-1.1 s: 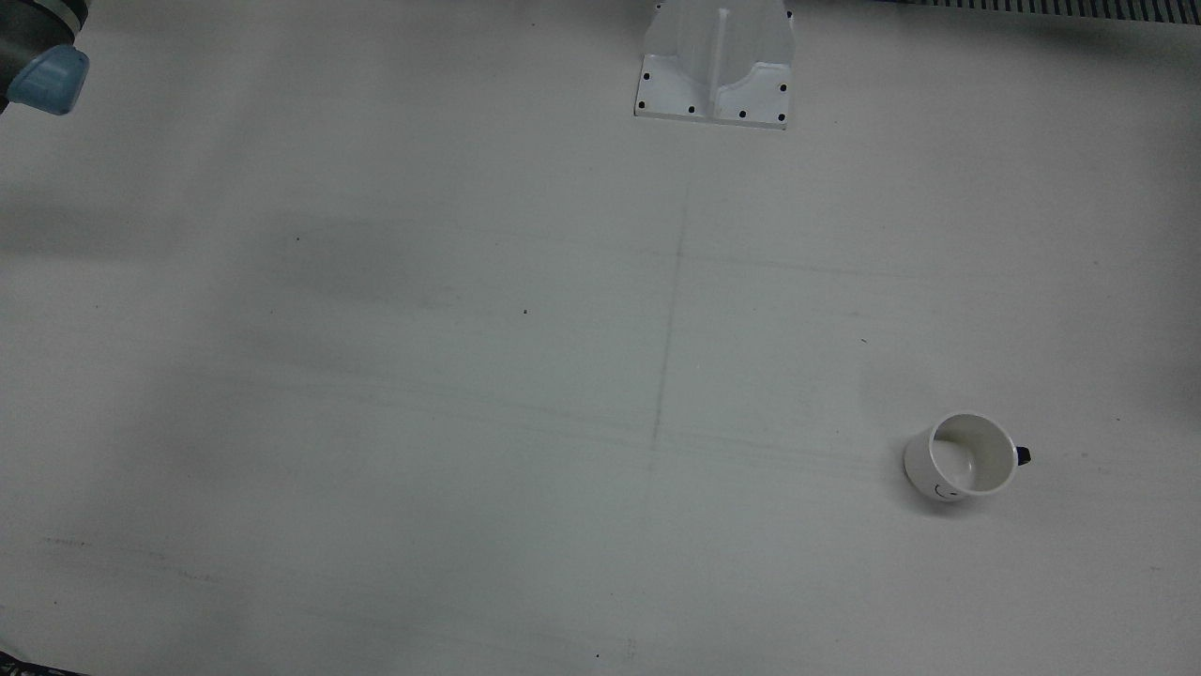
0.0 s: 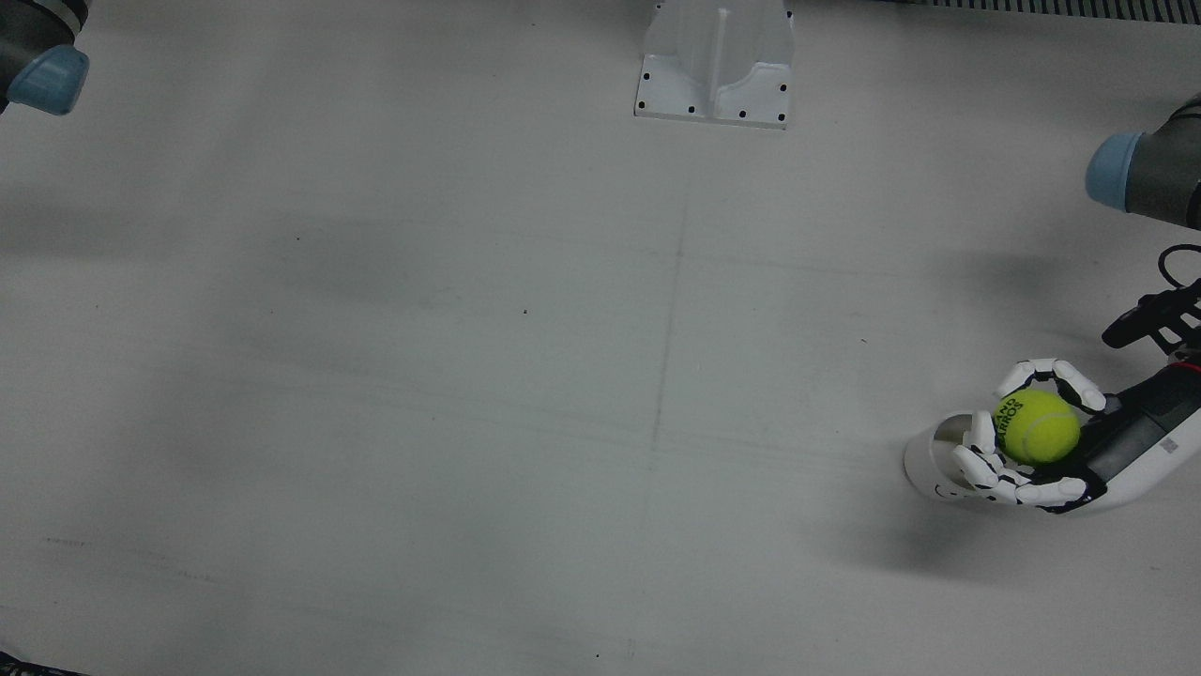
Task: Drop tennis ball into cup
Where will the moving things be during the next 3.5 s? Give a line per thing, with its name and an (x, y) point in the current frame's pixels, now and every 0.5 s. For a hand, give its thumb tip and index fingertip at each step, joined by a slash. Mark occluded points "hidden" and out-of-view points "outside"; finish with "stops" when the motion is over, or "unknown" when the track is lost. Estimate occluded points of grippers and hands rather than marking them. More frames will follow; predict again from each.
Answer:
yellow tennis ball: (1036, 428) (1027, 429) (1018, 430) (1005, 434) (990, 440) (977, 447) (967, 456) (959, 464)
five-fingered robot hand: (1000, 392)/(981, 417) (992, 394)/(962, 428) (984, 396)/(942, 440) (981, 397)/(945, 446) (980, 398)/(956, 450) (980, 398)/(963, 453) outside outside

